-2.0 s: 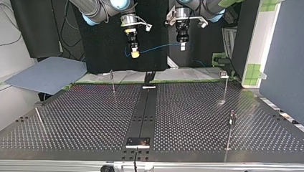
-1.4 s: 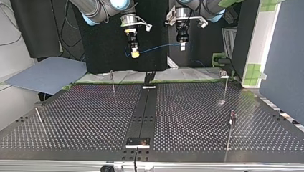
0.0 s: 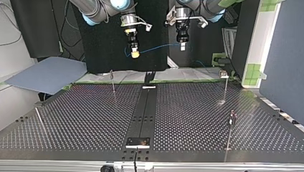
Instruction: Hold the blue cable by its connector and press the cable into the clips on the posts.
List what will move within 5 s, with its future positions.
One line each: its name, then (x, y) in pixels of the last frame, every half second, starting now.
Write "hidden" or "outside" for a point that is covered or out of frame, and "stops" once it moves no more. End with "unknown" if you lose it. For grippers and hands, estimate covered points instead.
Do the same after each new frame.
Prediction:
blue cable: (164, 47) (164, 47) (164, 47) (164, 47) (164, 46) (164, 46) (169, 42) (173, 40) (173, 41) (173, 50) (176, 57)
robot's left gripper: (183, 49) (183, 49) (183, 49) (183, 49) (184, 46) (184, 46) (184, 46) (185, 45) (195, 43) (196, 55) (202, 62)
robot's right gripper: (136, 54) (136, 54) (136, 54) (136, 54) (136, 54) (136, 54) (146, 48) (149, 42) (145, 45) (146, 55) (140, 67)

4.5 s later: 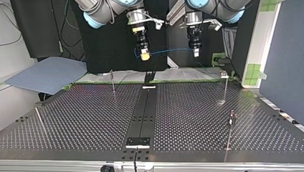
blue cable: (173, 50) (176, 57) (178, 64) (183, 71) (188, 79) (193, 86) (199, 94) (203, 98) (205, 101) (204, 105) (203, 106)
robot's left gripper: (196, 55) (202, 62) (210, 71) (220, 71) (221, 83) (232, 93) (243, 100) (254, 113) (258, 119) (257, 123) (258, 128)
robot's right gripper: (146, 55) (140, 67) (140, 72) (141, 80) (147, 87) (150, 95) (153, 99) (157, 102) (158, 105) (156, 106) (153, 109)

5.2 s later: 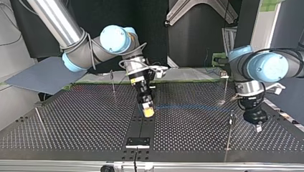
blue cable: (202, 107) (199, 111) (197, 113) (196, 111) (195, 110) stops
robot's left gripper: (259, 130) (260, 135) (258, 137) (256, 137) (256, 127) (242, 109) (235, 93) (244, 99) (234, 101) (235, 103) (237, 103)
robot's right gripper: (151, 111) (143, 117) (141, 118) (140, 118) (140, 117) (140, 117) (140, 117) (140, 117) stops

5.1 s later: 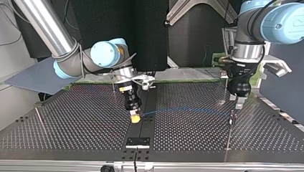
robot's left gripper: (236, 103) (231, 102) (217, 107) (208, 111) (205, 117) (206, 119) (208, 121) (209, 121) stops

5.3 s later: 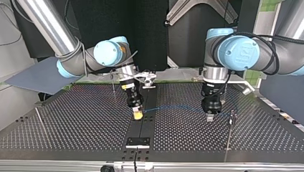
blue cable: (194, 107) (194, 104) (194, 100) stops
robot's left gripper: (210, 120) (207, 115) (199, 107) (197, 105) stops

